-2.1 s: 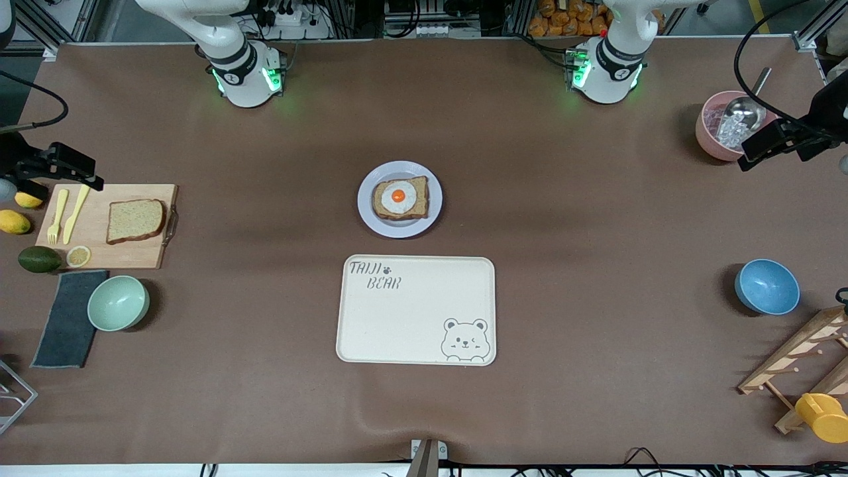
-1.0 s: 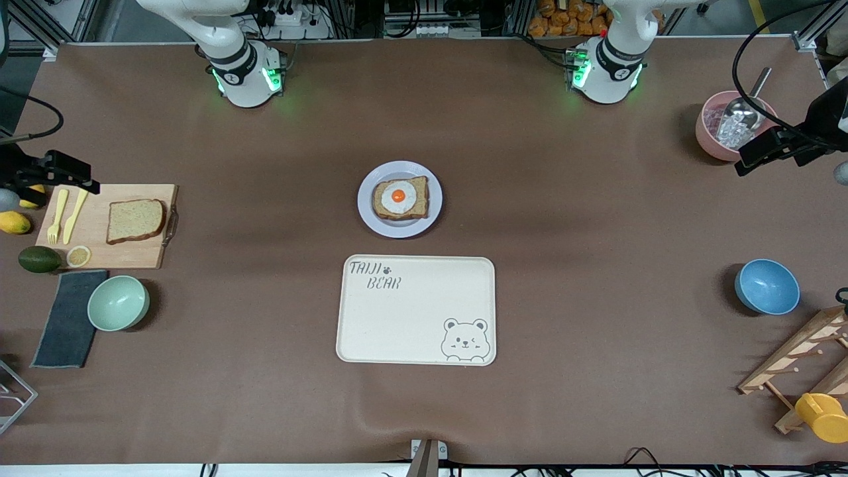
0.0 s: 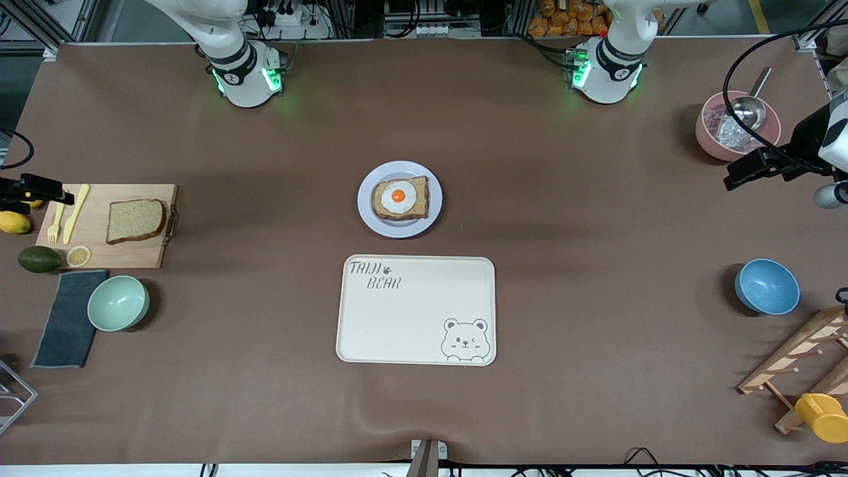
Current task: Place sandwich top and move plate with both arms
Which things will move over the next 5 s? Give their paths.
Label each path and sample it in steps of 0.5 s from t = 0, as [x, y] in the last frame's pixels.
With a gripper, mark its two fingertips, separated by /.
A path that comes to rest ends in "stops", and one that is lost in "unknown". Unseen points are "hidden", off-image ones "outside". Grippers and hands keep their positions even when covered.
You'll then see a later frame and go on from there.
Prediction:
robot's left gripper: [729, 186]/[781, 177] [724, 196]/[775, 187] [717, 199]/[768, 191] [714, 202]/[765, 194] [714, 203]/[765, 195] stops
robot's right gripper: [31, 209]/[72, 201] [50, 214]/[83, 206] [72, 226]/[97, 218] [96, 233]/[116, 225] [99, 228]/[117, 220] [105, 224]/[119, 219] [114, 222]/[119, 220] [114, 222]/[118, 221] [112, 226]/[114, 225] [112, 224]/[113, 223] [117, 232]/[119, 231]

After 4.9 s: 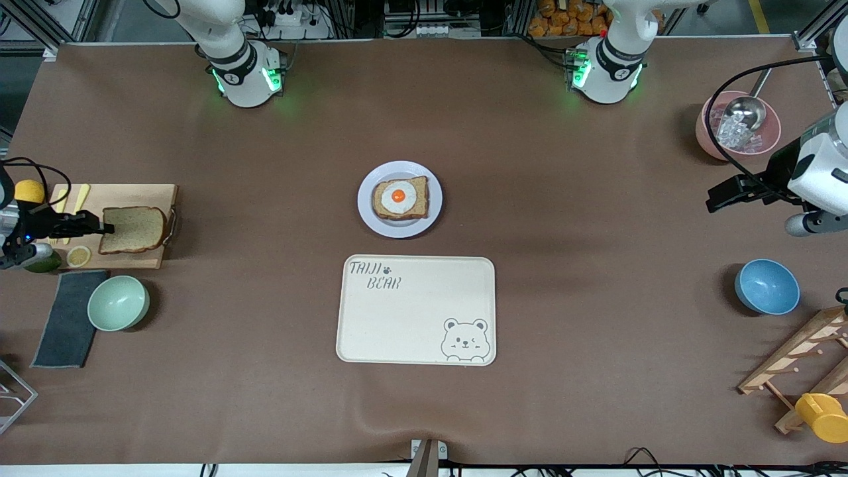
plain bread slice: [132, 229] [180, 242] [241, 252] [300, 242] [359, 229] [379, 210] [399, 192] stops
robot's left gripper: [711, 208]/[761, 200] [710, 208]/[760, 200] [706, 213]/[755, 205] [695, 219]/[742, 212] [685, 225]/[732, 218] [682, 225]/[728, 218] [681, 225]/[727, 218] [681, 225]/[726, 217] [680, 225]/[725, 217] [678, 225]/[723, 217] [651, 227]/[692, 219]
robot's right gripper: [111, 230]/[113, 229] [156, 243]/[158, 242] [218, 252]/[221, 251] [280, 245]/[282, 244] [338, 225]/[340, 225] [370, 203]/[372, 202] [378, 189]/[380, 188] [383, 184]/[385, 184] [379, 188]/[382, 186] [370, 189]/[392, 182] [364, 194]/[390, 187]

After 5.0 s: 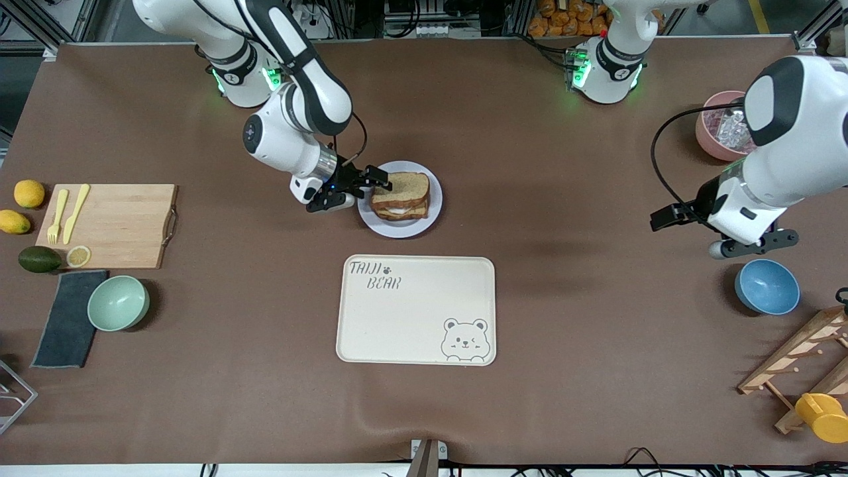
robot's left gripper: [653, 227]/[694, 219] [593, 229]/[628, 222] [552, 236]/[582, 228] [517, 233]/[546, 226] [488, 224]/[514, 222] [479, 209]/[498, 215] [450, 198]/[467, 207] [447, 205]/[460, 213] [442, 206]/[452, 213] [432, 202]/[441, 209] [428, 201]/[436, 207]
robot's right gripper: [364, 194]/[390, 186] [351, 205]/[379, 200] [291, 232]/[322, 226] [188, 259]/[229, 249] [90, 250]/[139, 234] [33, 180]/[88, 167] [33, 180]/[88, 171] stops

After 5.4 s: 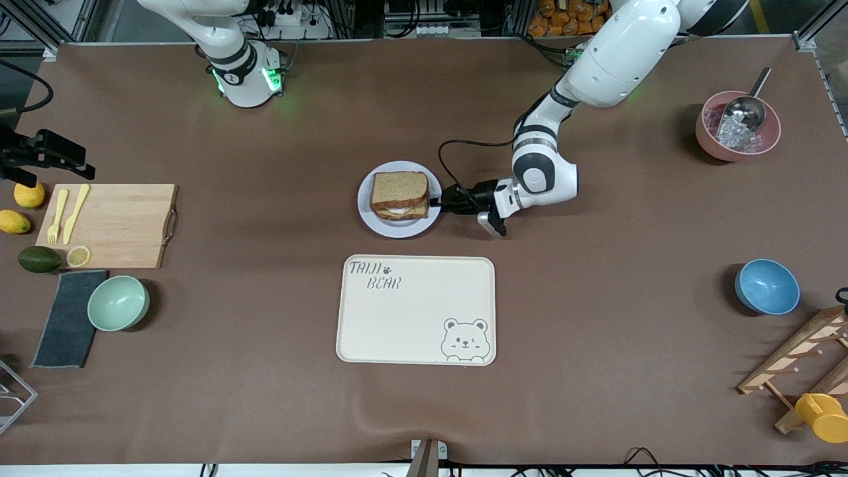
plain bread slice: [399, 191] [399, 191] [399, 192] [395, 197] [391, 202] [387, 206] [392, 226] [396, 248] [401, 275] [412, 290] [421, 302]
round white plate: [400, 199] [400, 199] [400, 200] [396, 206] [391, 211] [387, 217] [391, 236] [396, 257] [402, 284] [414, 299] [424, 310]
bread slice with fried egg: [400, 199] [400, 199] [400, 200] [397, 205] [393, 211] [390, 216] [394, 235] [400, 257] [406, 283] [418, 296] [428, 306]
robot's left gripper: [431, 203]/[436, 208] [431, 205]/[432, 205] [431, 205]/[432, 206] [432, 209]/[432, 210] [427, 212]/[428, 213] [422, 219]/[422, 220] [429, 238]/[429, 239] [435, 256]/[435, 257] [440, 281]/[441, 281] [449, 293]/[449, 293] [460, 302]/[461, 303]
robot's right gripper: [38, 182]/[91, 174] [39, 183]/[93, 175] [41, 183]/[94, 176] [42, 184]/[95, 176] [43, 185]/[96, 177] [45, 186]/[98, 179] [47, 188]/[99, 180] [49, 189]/[101, 181] stops

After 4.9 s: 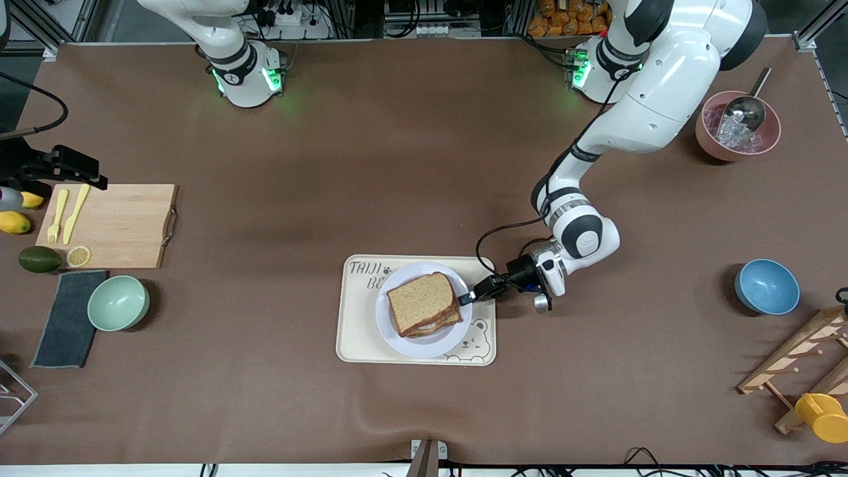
plain bread slice: [421, 302] [422, 300] [424, 299] [426, 301] [428, 301] [433, 302] [436, 302] stops
round white plate: [424, 310] [424, 308] [425, 307] [427, 309] [430, 309] [435, 310] [439, 310] stops
bread slice with fried egg: [428, 306] [427, 304] [429, 303] [431, 303] [433, 304] [438, 305] [441, 306] stops
robot's left gripper: [461, 303]/[461, 303] [460, 300]/[460, 300] [460, 300]/[461, 300] [462, 301]/[463, 301] [460, 300]/[465, 302] [465, 296]/[473, 304] [471, 300]/[479, 307] stops

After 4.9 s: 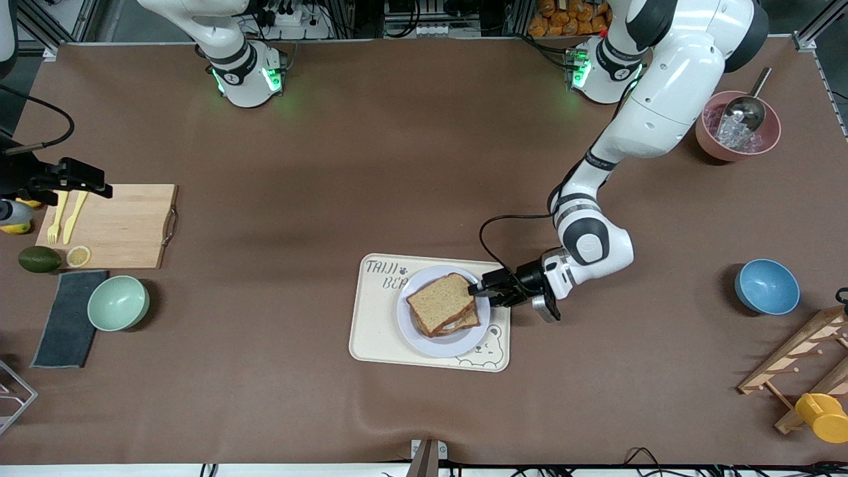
robot's left gripper: [469, 293]/[483, 305] [469, 292]/[485, 305] [475, 290]/[491, 305] [494, 284]/[514, 299] [513, 277]/[537, 292] [553, 267]/[586, 281] [628, 253]/[674, 266] [686, 236]/[741, 248] [718, 218]/[776, 227] [735, 186]/[795, 178] [737, 192]/[794, 182]
robot's right gripper: [59, 200]/[109, 192] [59, 201]/[109, 193] [60, 201]/[110, 194] [60, 202]/[110, 195] [58, 204]/[108, 197] [58, 206]/[109, 198] [56, 206]/[106, 199] [52, 211]/[103, 204] [49, 223]/[101, 216] [47, 225]/[99, 218] [36, 222]/[92, 216]

